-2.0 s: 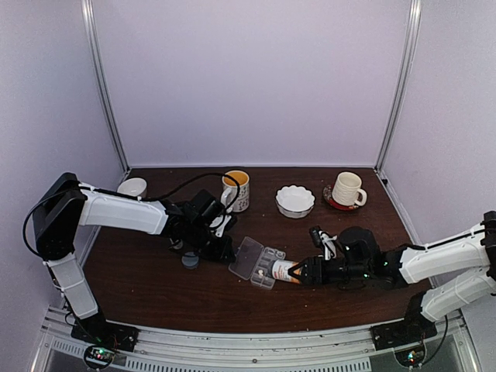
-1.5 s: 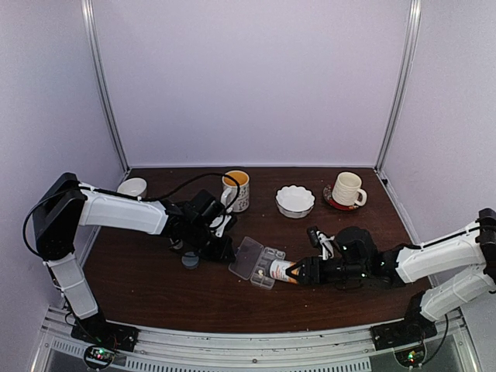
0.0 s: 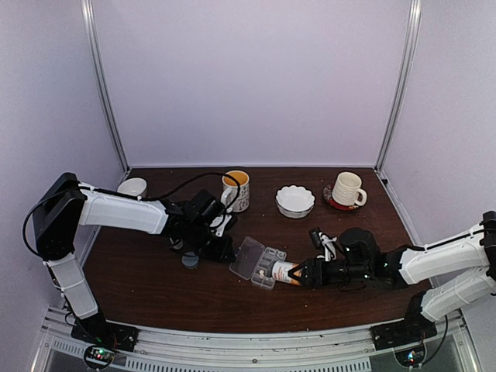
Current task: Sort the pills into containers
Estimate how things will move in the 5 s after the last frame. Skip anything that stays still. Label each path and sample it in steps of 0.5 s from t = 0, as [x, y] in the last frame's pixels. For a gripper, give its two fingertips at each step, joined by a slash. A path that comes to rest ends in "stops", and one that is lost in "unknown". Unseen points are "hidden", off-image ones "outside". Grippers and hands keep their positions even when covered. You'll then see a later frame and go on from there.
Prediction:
grey pill bottle with white and orange label: [285, 272] [284, 264] [286, 270] [284, 265] [287, 270] [284, 267] [284, 262] [284, 270] stops

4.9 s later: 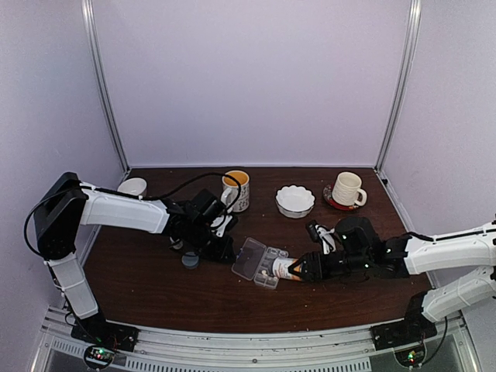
grey pill bottle with white and orange label: [286, 268] [288, 273] [286, 262] [284, 272] [285, 258] [284, 270] [283, 262] [283, 265] [279, 268] [276, 266] [281, 268]
robot's right gripper: [290, 270]/[301, 269] [291, 275]/[302, 274] [290, 264]/[301, 263] [289, 274]/[300, 273] [289, 261]/[300, 260] [287, 272]/[299, 271] [286, 264]/[298, 263] [287, 267]/[298, 266] [281, 263]/[293, 262] [279, 269]/[291, 268] [283, 269]/[295, 268]

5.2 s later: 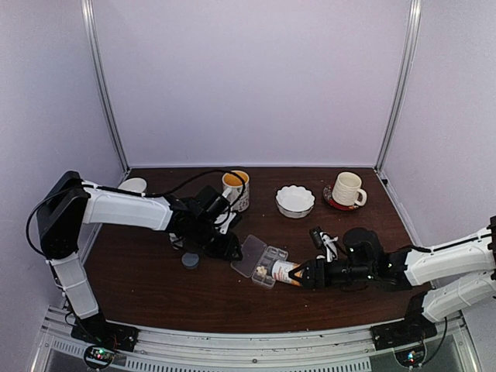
grey pill bottle with white and orange label: [286, 272] [320, 227] [349, 187] [341, 188] [335, 189] [329, 192] [311, 197] [296, 191] [284, 190] [273, 189] [267, 192]
grey bottle cap with orange rim: [190, 260] [190, 260] [190, 260] [190, 260] [190, 260] [193, 250] [212, 191] [226, 176] [231, 174] [235, 173] [233, 180]
robot's left gripper: [233, 257]/[241, 259] [217, 243]/[230, 246] [187, 245]/[207, 250] [180, 254]/[202, 260] [180, 258]/[200, 264] [182, 257]/[197, 262] [209, 182]/[220, 181] [232, 183]/[234, 174] [240, 175]/[236, 163] [242, 177]/[238, 166] [241, 186]/[238, 176]
robot's right gripper: [290, 275]/[299, 274] [303, 253]/[307, 251] [361, 196]/[357, 187] [349, 201]/[344, 188] [347, 205]/[341, 192] [343, 206]/[338, 193] [320, 211]/[319, 200] [301, 200]/[300, 186] [283, 206]/[283, 191] [283, 203]/[284, 188] [277, 206]/[280, 190]

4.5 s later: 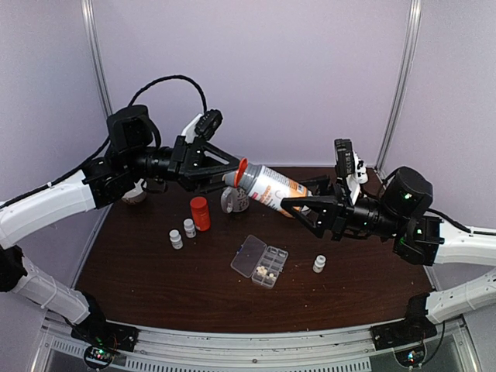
grey pill bottle with white and orange label: [273, 189] [266, 192] [260, 196] [257, 195] [255, 192] [252, 194] [248, 193] [247, 192] [260, 190] [277, 188] [280, 181]
grey bottle cap with orange rim: [236, 174] [233, 180] [230, 187] [228, 187] [227, 181] [227, 177] [222, 179] [221, 181] [235, 180] [252, 177] [253, 171]
robot's left gripper: [242, 177]/[238, 166] [241, 186]/[238, 176] [238, 194]/[236, 183] [234, 196]/[234, 183] [233, 183]/[231, 178] [236, 172]/[226, 187] [228, 171]/[217, 200] [231, 170]/[223, 196] [242, 163]/[228, 208] [210, 129]/[221, 177] [225, 148]/[232, 147]
robot's right gripper: [283, 203]/[284, 188] [276, 206]/[280, 190] [266, 216]/[276, 190] [259, 219]/[272, 192] [259, 205]/[268, 189] [264, 201]/[262, 199] [260, 200]/[254, 204] [260, 196]/[256, 203] [277, 194]/[272, 198] [293, 199]/[291, 193] [294, 190]/[298, 172]

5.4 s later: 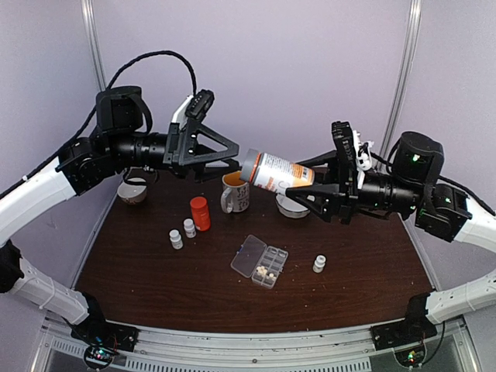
grey pill bottle with white and orange label: [279, 174] [274, 179] [271, 180] [269, 180] [264, 180] [257, 180] [250, 197] [253, 188] [257, 194] [253, 199] [250, 198]
grey bottle cap with orange rim: [250, 166] [245, 172] [243, 173] [241, 173] [235, 171] [226, 170] [222, 189] [226, 180] [230, 185] [226, 192] [221, 192]
robot's left gripper: [238, 166]/[237, 150] [241, 175]/[243, 157] [243, 177]/[245, 165] [243, 178]/[244, 170] [236, 168]/[234, 169] [233, 160]/[224, 185] [230, 174]/[223, 201] [234, 164]/[227, 191] [222, 140]/[221, 201] [237, 163]/[228, 223] [240, 179]/[232, 214]
robot's right gripper: [288, 191]/[292, 168] [284, 195]/[289, 171] [280, 197]/[286, 173] [279, 197]/[285, 173] [271, 191]/[275, 173] [269, 189]/[267, 182] [262, 203]/[261, 200] [267, 193]/[265, 193] [278, 198]/[273, 198] [269, 203]/[265, 204] [266, 199]/[261, 202]

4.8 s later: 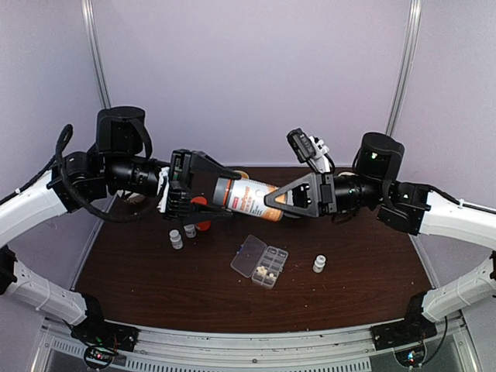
grey pill bottle with white and orange label: [250, 198] [248, 198] [245, 204] [205, 215] [159, 227] [141, 235] stops
grey bottle cap with orange rim: [222, 192] [220, 192] [220, 199] [187, 208] [148, 217] [135, 224] [138, 227] stops
robot's left gripper: [240, 178]/[232, 215] [244, 177]/[234, 218] [241, 183]/[235, 215] [198, 193]/[207, 211] [136, 208]/[151, 211] [132, 234]/[151, 237] [128, 223]/[155, 226] [115, 176]/[140, 163] [99, 165]/[110, 141] [125, 171]/[135, 146] [123, 187]/[144, 173]
robot's right gripper: [266, 200]/[262, 201] [265, 196]/[260, 199] [267, 195]/[263, 197] [298, 172]/[309, 173] [296, 180]/[309, 181] [296, 186]/[311, 186] [298, 188]/[313, 190] [299, 172]/[315, 179] [311, 166]/[329, 175] [318, 170]/[335, 180] [318, 176]/[335, 184]

